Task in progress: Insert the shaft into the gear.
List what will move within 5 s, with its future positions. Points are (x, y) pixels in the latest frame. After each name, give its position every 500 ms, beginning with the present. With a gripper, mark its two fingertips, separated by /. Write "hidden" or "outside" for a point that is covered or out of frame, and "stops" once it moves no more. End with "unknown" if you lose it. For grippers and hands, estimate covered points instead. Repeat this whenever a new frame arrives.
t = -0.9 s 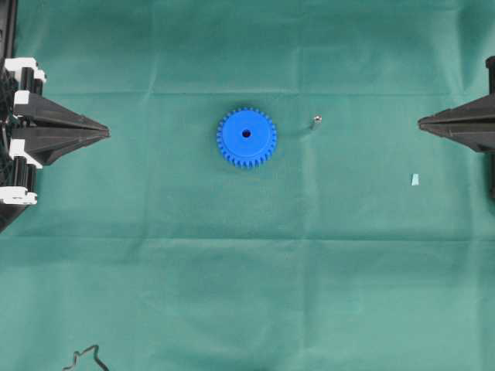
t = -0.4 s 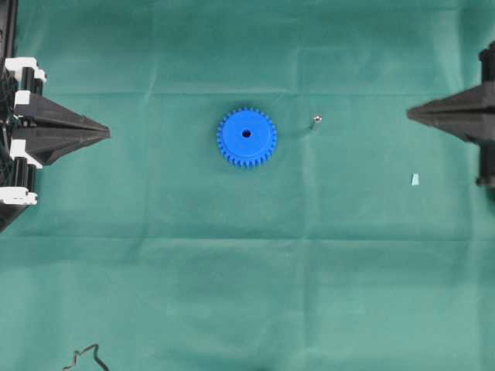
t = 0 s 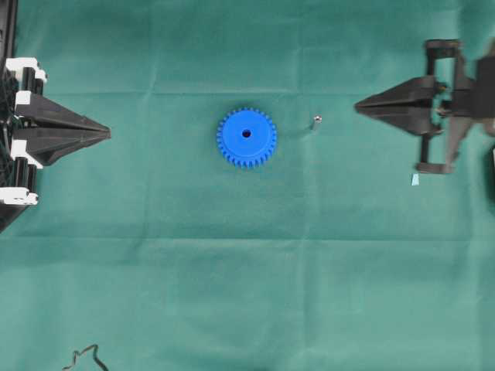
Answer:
small metal shaft: (316, 122) (316, 122) (316, 122) (319, 116) (321, 110) (323, 104) (307, 110) (250, 120) (247, 125) (247, 128) (247, 131)
robot's right gripper: (348, 113)/(349, 103) (303, 130)/(312, 85) (298, 132)/(307, 92) (301, 123)/(303, 114) (303, 119)/(305, 110) (313, 107)/(315, 97) (296, 114)/(297, 105) (236, 123)/(237, 113) (232, 127)/(233, 117) (230, 130)/(231, 121) (229, 134)/(231, 125)

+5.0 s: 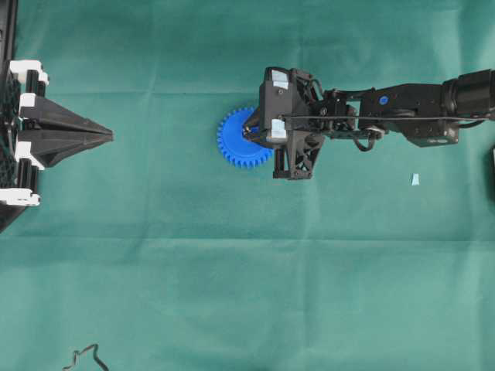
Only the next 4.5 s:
robot's right gripper: (229, 134)/(231, 125) (230, 135)/(231, 126) (228, 147)/(233, 111) (227, 149)/(234, 103) (250, 131)/(257, 78) (319, 128)/(326, 71) (377, 131)/(383, 72) stops

